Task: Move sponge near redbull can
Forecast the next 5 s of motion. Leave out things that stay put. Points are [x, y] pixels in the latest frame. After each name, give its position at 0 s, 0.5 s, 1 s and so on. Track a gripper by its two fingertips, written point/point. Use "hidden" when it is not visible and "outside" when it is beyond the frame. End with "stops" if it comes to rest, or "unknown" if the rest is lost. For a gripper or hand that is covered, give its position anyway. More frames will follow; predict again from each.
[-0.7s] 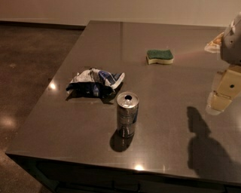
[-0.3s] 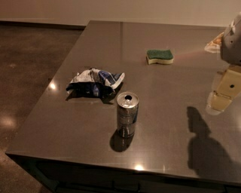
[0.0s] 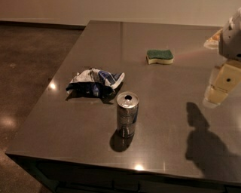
robot gripper: [209, 105]/[205, 45] [195, 86]/[196, 36] [183, 75]/[188, 35] [173, 70]/[182, 38] [165, 69]/[175, 44] [163, 68]/[173, 46] [160, 67]/[171, 47] [160, 65]/[168, 51] [163, 62]/[167, 52] [167, 60]/[170, 51] [172, 65]/[174, 55]

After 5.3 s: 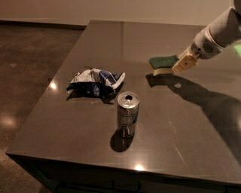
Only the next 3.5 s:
green and yellow sponge: [165, 65] [167, 75] [168, 86] [166, 97] [165, 108] [161, 111] [159, 114] [157, 117]
robot gripper: [174, 70]/[177, 59] [179, 81]/[180, 68] [180, 91]/[179, 76] [180, 101]/[177, 85] [179, 112]/[175, 93] [175, 114]/[170, 95] [179, 123]/[171, 87] [185, 132]/[172, 78]

